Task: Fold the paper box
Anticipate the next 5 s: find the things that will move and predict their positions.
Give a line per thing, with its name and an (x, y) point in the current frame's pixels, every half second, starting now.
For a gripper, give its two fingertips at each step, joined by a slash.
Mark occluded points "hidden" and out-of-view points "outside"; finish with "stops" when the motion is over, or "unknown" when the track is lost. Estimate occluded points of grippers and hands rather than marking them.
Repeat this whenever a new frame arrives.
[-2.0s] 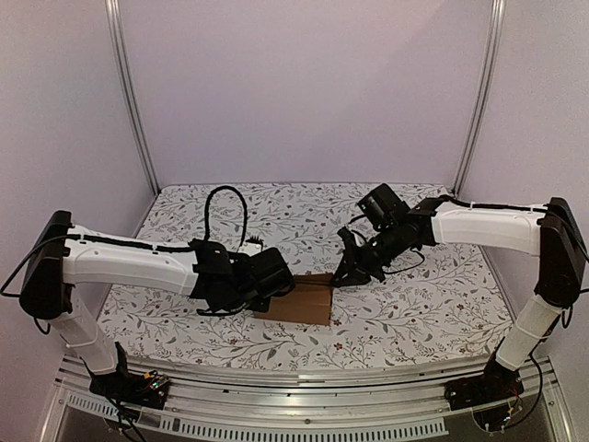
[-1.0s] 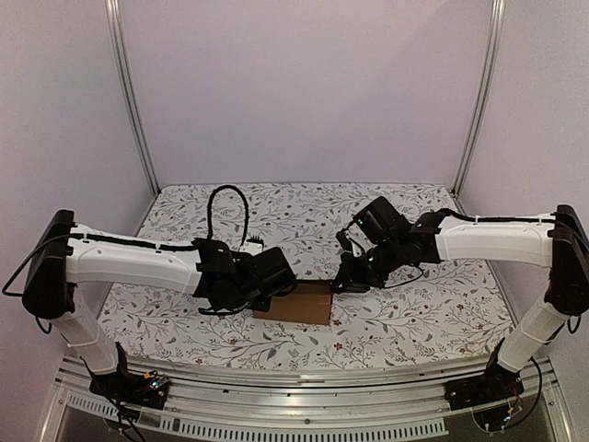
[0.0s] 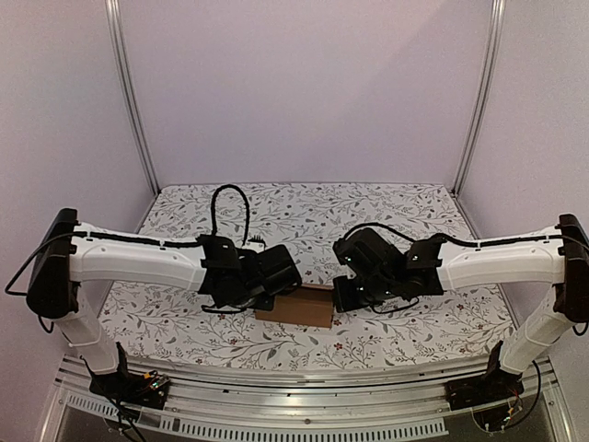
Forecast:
brown cardboard box: (296, 304) (299, 301) (297, 297) (293, 294) (287, 296) (285, 296) stops
robot's left gripper: (255, 294)/(256, 294) (259, 296)/(261, 296) (251, 309)/(268, 312) (245, 286)/(255, 288) (274, 256)/(274, 256) (293, 272)/(293, 272) (295, 283)/(295, 283) (295, 273)/(296, 273) (288, 271)/(291, 272) stops
robot's right gripper: (333, 299)/(334, 299) (338, 292)/(338, 292) (336, 283)/(336, 282) (331, 278)/(331, 278) (321, 275)/(322, 275) (319, 274)/(320, 274) (318, 274)/(319, 274) (318, 274)/(318, 274) (318, 274)/(318, 274) (317, 274)/(317, 274) (315, 274)/(323, 271)

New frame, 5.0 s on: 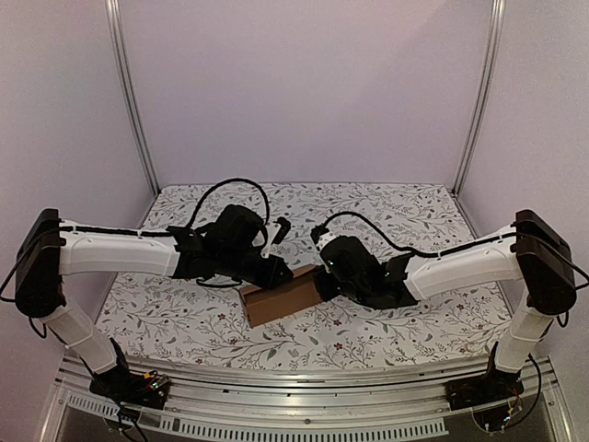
robot's right gripper: (315, 274)/(324, 270) (313, 290)/(329, 279) (316, 251)/(318, 250) (310, 267)/(310, 267) (313, 268)/(314, 268) (314, 268)/(314, 267) (318, 266)/(319, 266) (316, 266)/(316, 265) (321, 264)/(321, 264) (309, 268)/(309, 268) (311, 273)/(311, 273)

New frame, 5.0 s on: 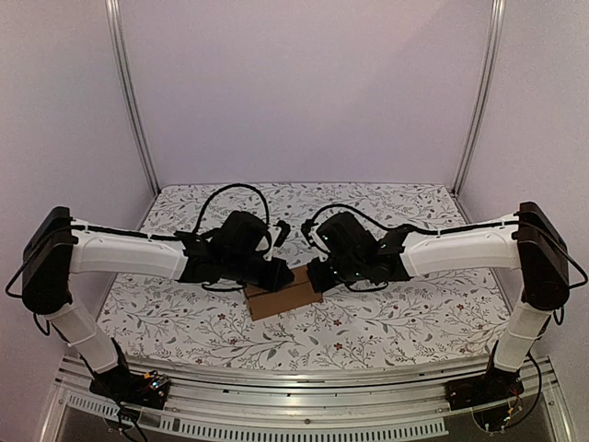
robot's left gripper: (289, 277)/(293, 278) (264, 266)/(264, 266) (252, 293)/(253, 293) (254, 290)/(254, 290) (260, 253)/(260, 253) (254, 264)/(255, 264) (263, 276)/(263, 276) (263, 284)/(263, 284) (269, 282)/(269, 282) stops
robot's right gripper: (311, 273)/(311, 273) (311, 273)/(311, 273) (312, 273)/(312, 273) (313, 273)/(314, 272) (318, 270)/(319, 270) (328, 292)/(328, 292) (317, 292)/(317, 292) (300, 273)/(300, 273) (298, 278)/(298, 278) (299, 293)/(299, 293) (289, 296)/(289, 296)

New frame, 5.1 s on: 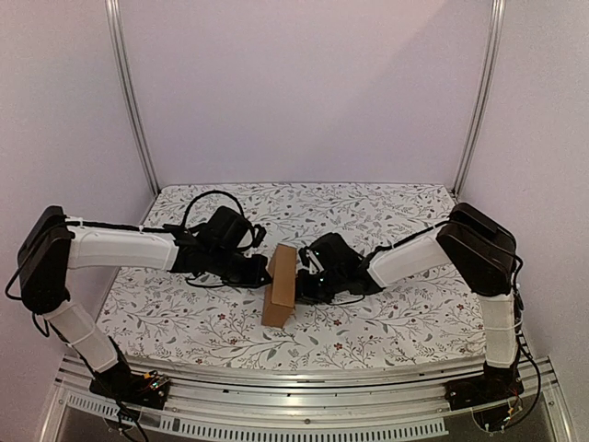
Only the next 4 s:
brown cardboard box: (281, 285) (283, 285) (290, 286) (308, 292) stops
robot's left gripper: (270, 281)/(271, 281) (275, 277)/(276, 277) (285, 273)/(285, 273) (291, 273)/(292, 273) (271, 243)/(284, 245) (232, 204)/(269, 210) (174, 180)/(209, 176) (150, 195)/(184, 196) (149, 196)/(183, 199)
robot's right gripper: (288, 295)/(289, 295) (301, 289)/(301, 289) (331, 287)/(331, 287) (359, 262)/(360, 262) (374, 251)/(399, 246) (391, 233)/(428, 226) (436, 196)/(472, 203) (450, 196)/(486, 206) (446, 202)/(482, 209)

